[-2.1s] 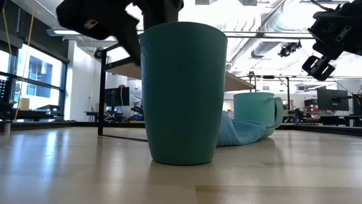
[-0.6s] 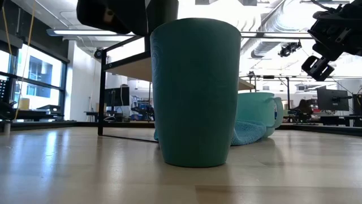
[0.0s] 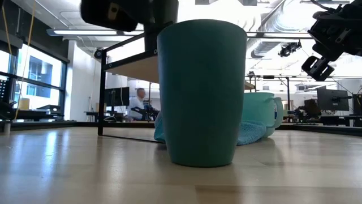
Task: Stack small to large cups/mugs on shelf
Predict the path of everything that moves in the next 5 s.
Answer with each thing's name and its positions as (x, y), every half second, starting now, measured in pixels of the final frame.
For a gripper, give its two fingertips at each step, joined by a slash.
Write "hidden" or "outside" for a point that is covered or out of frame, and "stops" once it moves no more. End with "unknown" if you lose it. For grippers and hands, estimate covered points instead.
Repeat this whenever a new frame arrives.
dark green cup: (202, 92) (202, 92) (202, 92) (202, 92) (206, 92) (211, 92) (215, 92) (270, 22) hidden hidden hidden
robot's left gripper: (156, 16)/outside outside outside outside (216, 29)/outside (223, 39)/(223, 22) (223, 28)/(223, 28) outside outside outside outside
robot's right gripper: (318, 21)/(311, 32) (318, 24)/(311, 35) (318, 25)/(311, 35) (318, 25)/(311, 35) (316, 26)/(310, 37) (316, 27)/(310, 37) (316, 27)/(310, 37) (316, 27)/(310, 37) (316, 27)/(310, 37) (311, 28)/(305, 39) (292, 40)/(288, 49)

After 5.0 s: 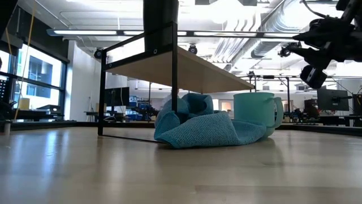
dark green cup: hidden hidden (210, 1) (198, 12) (195, 21) (193, 29) (194, 37) (196, 43) (192, 44) stops
robot's left gripper: outside outside outside outside outside (192, 5)/(192, 5) (199, 10)/(199, 10) (201, 20)/(201, 20) (198, 19)/(198, 19) (198, 21)/(198, 21) (199, 23)/(199, 23)
robot's right gripper: (292, 40)/(289, 49) (290, 43)/(287, 51) (291, 44)/(287, 52) (291, 47)/(287, 54) (290, 47)/(287, 55) (287, 50)/(284, 57) (284, 53)/(282, 59) stops

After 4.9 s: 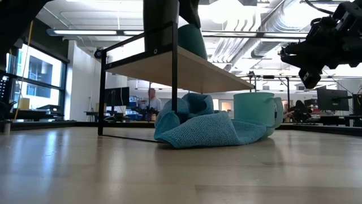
robot's left gripper: (199, 23)/(199, 23) (201, 27)/(201, 27) (202, 26)/(202, 26) (202, 26)/(202, 26) (202, 25)/(202, 25) (202, 24)/(203, 23) (205, 23)/(206, 22) (203, 24)/(204, 23) (203, 23)/(204, 22) (202, 25)/(207, 20) (203, 25)/(210, 18)

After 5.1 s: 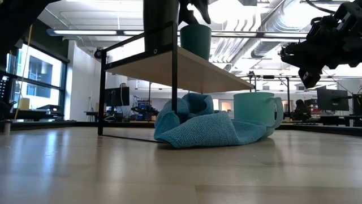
robot's left gripper: (202, 26)/(209, 19) (202, 35)/(209, 28) (207, 33)/(214, 25) (209, 31)/(216, 24) (209, 33)/(216, 25) (209, 34)/(215, 28) (210, 34)/(216, 28) (210, 35)/(216, 29) (210, 35)/(217, 28) (211, 34)/(217, 28) (207, 35)/(213, 29)

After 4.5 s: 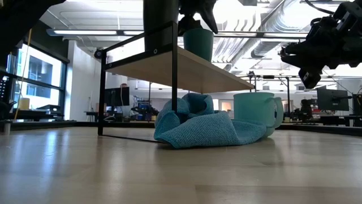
robot's left gripper: (211, 34)/(217, 28) (207, 35)/(213, 29) (207, 29)/(213, 22) outside outside outside outside outside outside outside outside
robot's right gripper: (285, 53)/(282, 59) (285, 53)/(282, 59) (285, 53)/(282, 59) (285, 53)/(282, 59) (285, 50)/(282, 57) (282, 33)/(279, 40) (288, 9)/(284, 16) (289, 6)/(285, 14) (289, 6)/(285, 14) (284, 40)/(281, 48) (281, 71)/(282, 78)

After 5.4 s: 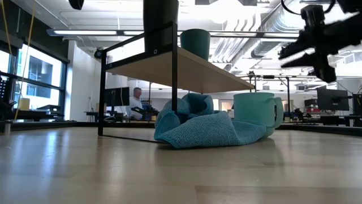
robot's left gripper: outside outside (89, 9)/outside (80, 16)/(77, 7) (81, 21)/(79, 10) (83, 13)/(80, 4) (92, 17)/(88, 10) (89, 25)/(82, 19) (89, 20)/(83, 13) outside outside
robot's right gripper: (278, 60)/(280, 66) (271, 42)/(273, 49) (283, 59)/(288, 63) (275, 70)/(280, 73) (266, 74)/(271, 77) (265, 73)/(270, 76) (265, 74)/(270, 77) (269, 75)/(273, 78) stops

